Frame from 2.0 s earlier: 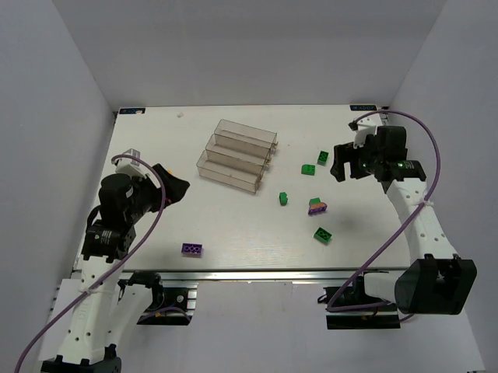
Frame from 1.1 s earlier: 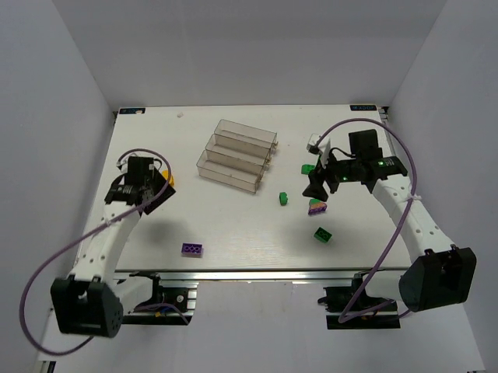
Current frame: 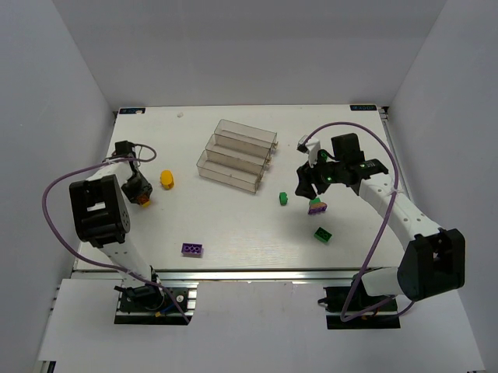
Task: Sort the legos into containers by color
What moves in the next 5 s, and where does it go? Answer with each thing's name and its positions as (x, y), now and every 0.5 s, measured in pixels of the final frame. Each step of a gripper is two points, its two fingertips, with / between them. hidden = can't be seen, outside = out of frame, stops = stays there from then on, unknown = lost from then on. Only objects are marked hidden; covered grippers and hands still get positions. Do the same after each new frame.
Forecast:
yellow rectangular lego brick: (143, 201) (158, 182) (183, 174) (206, 171) (228, 168) stops
yellow rounded lego brick: (167, 180) (167, 180) (167, 180) (167, 180) (167, 180) (167, 180) (167, 180) (169, 179) (184, 163) (215, 153) (217, 156)
robot's left gripper: (138, 202)/(145, 198) (157, 183)/(163, 177) (212, 163)/(217, 156) (220, 156)/(225, 148) (219, 165)/(228, 150) (199, 156)/(201, 154) (157, 190)/(176, 180) (164, 184)/(175, 181) (178, 171)/(188, 165) (213, 164)/(220, 155) (217, 165)/(224, 156)
robot's right gripper: (296, 192)/(305, 182) (300, 187)/(300, 187) (299, 183)/(300, 183) (301, 180)/(301, 180) (300, 182)/(303, 179) (291, 194)/(300, 181) (288, 191)/(296, 178) (290, 191)/(299, 178) (291, 188)/(297, 180) (294, 185)/(295, 184) (295, 187)/(297, 184)

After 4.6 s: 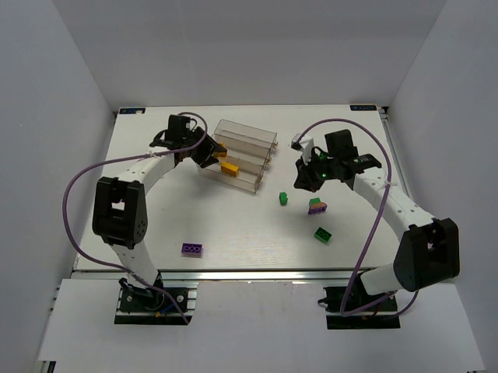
yellow rounded lego brick: (220, 150) (216, 158) (211, 166) (209, 169) stops
small green lego brick: (283, 198) (283, 198) (283, 198) (283, 198) (279, 189) (268, 165) (259, 150) (254, 159) stops
robot's left gripper: (218, 159)/(224, 150) (217, 166)/(224, 156) (219, 160)/(223, 155) (199, 175)/(212, 164) (186, 205)/(200, 194) (184, 216)/(198, 205) (185, 223)/(199, 211) (187, 222)/(200, 210) (204, 209)/(206, 207) (219, 209)/(228, 202) (226, 209)/(237, 202)
robot's right gripper: (295, 185)/(295, 185) (294, 187)/(297, 183) (290, 192)/(300, 179) (283, 196)/(296, 190) (281, 199)/(291, 197) (282, 193)/(288, 191) (251, 146)/(255, 142) (248, 157)/(258, 147) (268, 158)/(271, 154) (307, 233)/(316, 217) (318, 236)/(331, 219)

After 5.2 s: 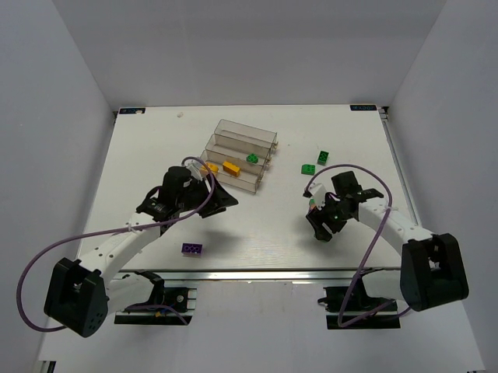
dark green lego brick: (323, 235) (323, 234) (290, 165) (257, 149) (243, 156) (237, 160) stops
green lego brick: (323, 158) (323, 158) (323, 158) hidden (323, 158) (323, 158) (323, 158) (323, 158) (323, 157) (282, 145) (256, 146)
robot's left gripper: (226, 208)/(237, 201) (224, 211)/(236, 204) (221, 212)/(233, 205) (217, 214)/(229, 206) (217, 215)/(229, 208) (220, 212)/(232, 205) stops
robot's right gripper: (317, 237)/(329, 224) (319, 235)/(324, 229) (285, 167)/(289, 160) (252, 151)/(257, 146) (250, 150)/(259, 141) (313, 145)/(332, 146) (317, 151)/(335, 153) (320, 153)/(333, 155) (321, 156)/(328, 157) (291, 142)/(298, 140) (242, 140)/(245, 134)

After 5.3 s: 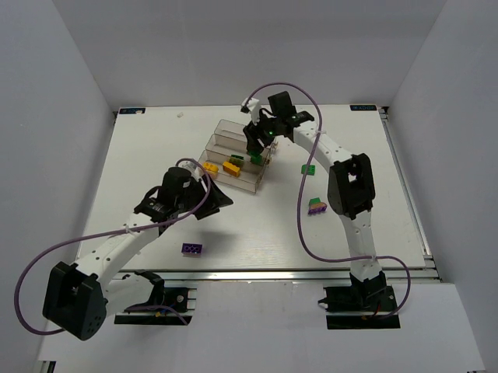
green square lego brick: (308, 169) (308, 169) (308, 169) (307, 169) (289, 161) (254, 148) (246, 151) (244, 157) stops
robot's left gripper: (220, 209)/(232, 201) (240, 185)/(249, 181) (248, 191)/(260, 187) (241, 198)/(252, 194) (231, 202)/(244, 197) (223, 206)/(235, 200) (220, 207)/(232, 201) (222, 207)/(235, 201) (230, 206)/(237, 203) stops
robot's right gripper: (247, 149)/(255, 138) (270, 146)/(276, 134) (310, 187)/(311, 170) (308, 177)/(310, 161) (300, 173)/(300, 166) (241, 149)/(244, 142) (244, 151)/(250, 143) (244, 154)/(252, 143) (297, 168)/(303, 156) (316, 201)/(329, 186) (312, 205)/(332, 198)

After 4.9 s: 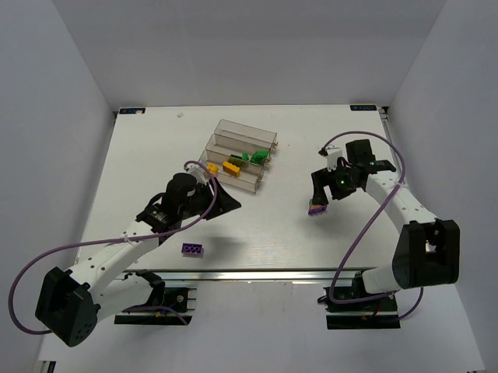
small green lego brick: (314, 202) (314, 202) (314, 202) hidden hidden hidden (290, 198) (278, 192) (270, 194) (268, 197) (267, 196)
purple lego brick with orange print: (317, 208) (317, 208) (317, 208) (317, 208) (316, 208) (312, 207) (294, 204) (283, 198) (275, 199) stops
robot's left gripper: (230, 208)/(240, 204) (231, 208)/(240, 204) (230, 209)/(240, 205) (229, 210)/(239, 206) (228, 209)/(238, 204) (228, 209)/(237, 204) (242, 203)/(251, 200) (256, 201)/(267, 198) (260, 199)/(271, 197) stops
robot's right gripper: (313, 202)/(332, 194) (310, 211)/(331, 205) (307, 214)/(330, 208) (305, 211)/(326, 207) (307, 213)/(324, 210) (305, 212)/(322, 208) (295, 214)/(299, 198) (285, 206)/(284, 187) (275, 209)/(272, 189) stops

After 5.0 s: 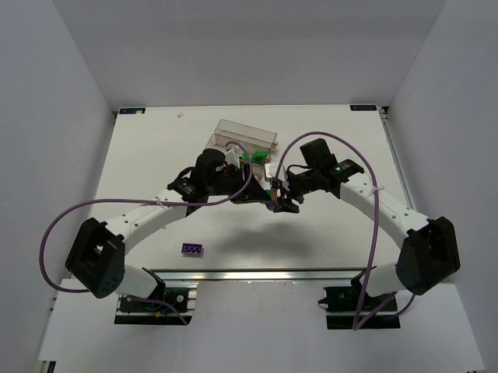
small green lego brick: (268, 197) (262, 194) (257, 191) hidden hidden (219, 149) stops
purple lego brick with orange print: (272, 200) (276, 200) (280, 199) (285, 190) (283, 182) (271, 151) (266, 141) stops
robot's left gripper: (264, 199)/(270, 197) (260, 199)/(266, 197) (248, 187)/(255, 185) (236, 152)/(244, 149) (230, 145)/(239, 142) (223, 150)/(234, 146) (200, 176)/(214, 170) (191, 209)/(205, 200) (189, 222)/(204, 210) (183, 243)/(196, 227) (186, 254)/(197, 234)
robot's right gripper: (273, 210)/(271, 190) (273, 209)/(271, 189) (281, 209)/(282, 189) (284, 198)/(289, 181) (283, 193)/(290, 176) (266, 151)/(279, 142) (258, 142)/(273, 139) (256, 141)/(272, 138) (253, 141)/(270, 137) (270, 156)/(283, 138) (277, 182)/(288, 165)

